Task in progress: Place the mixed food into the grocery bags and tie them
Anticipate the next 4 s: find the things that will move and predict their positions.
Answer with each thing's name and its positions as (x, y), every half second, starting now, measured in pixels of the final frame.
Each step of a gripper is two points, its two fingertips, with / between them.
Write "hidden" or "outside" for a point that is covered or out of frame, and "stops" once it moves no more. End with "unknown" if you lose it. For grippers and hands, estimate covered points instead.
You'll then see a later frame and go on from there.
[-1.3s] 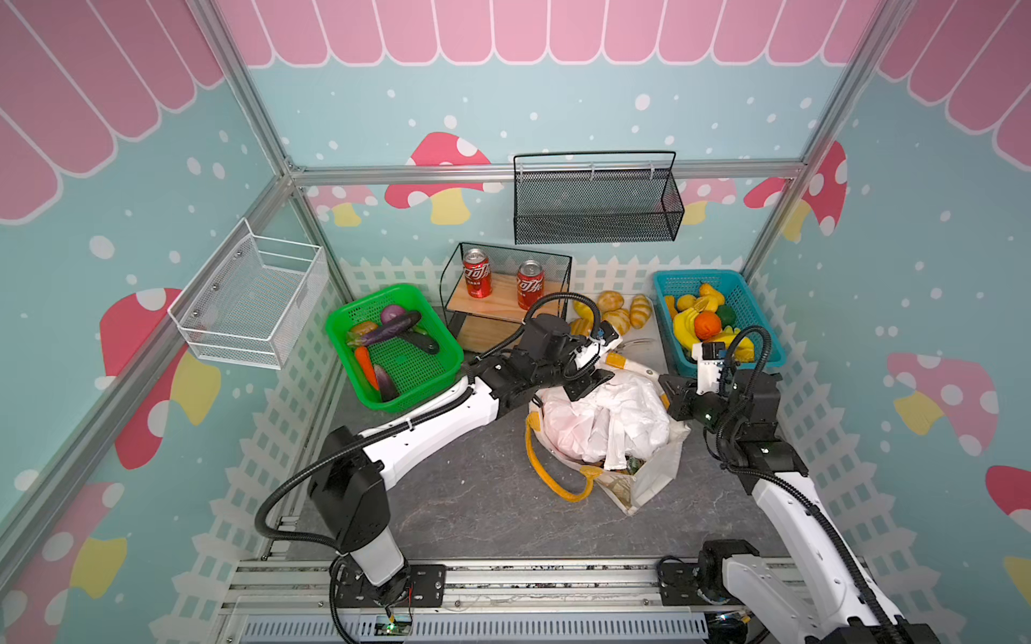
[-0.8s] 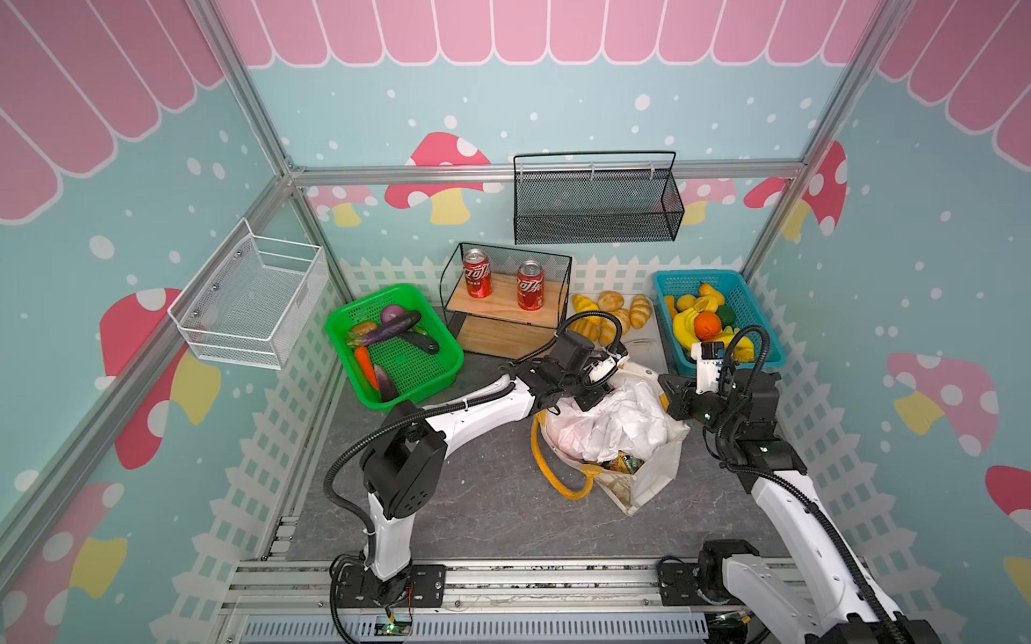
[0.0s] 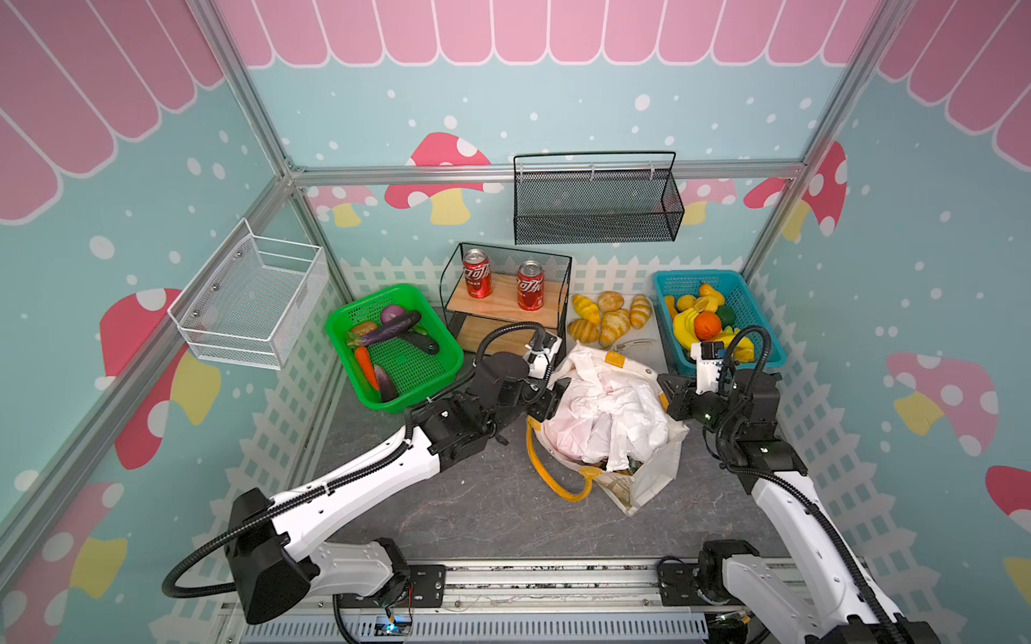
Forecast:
canvas tote bag with yellow handles: (611, 430) (611, 430) (585, 423) (565, 421) stops
filled pinkish-white plastic bag: (606, 417) (604, 417) (574, 406) (557, 403) stops
robot's left gripper: (541, 363)/(569, 381) (538, 419)/(545, 421) (517, 397)/(518, 397) (497, 383)/(514, 383) (405, 354)/(447, 346) (397, 393)/(437, 388) (394, 381)/(433, 378) stops
robot's right gripper: (662, 376)/(663, 376) (658, 375)/(659, 375) (630, 379)/(631, 379) (605, 367)/(614, 365) (669, 333)/(712, 336) (668, 401)/(708, 408) (679, 398)/(720, 404) (680, 387)/(721, 393) (679, 386)/(721, 392)

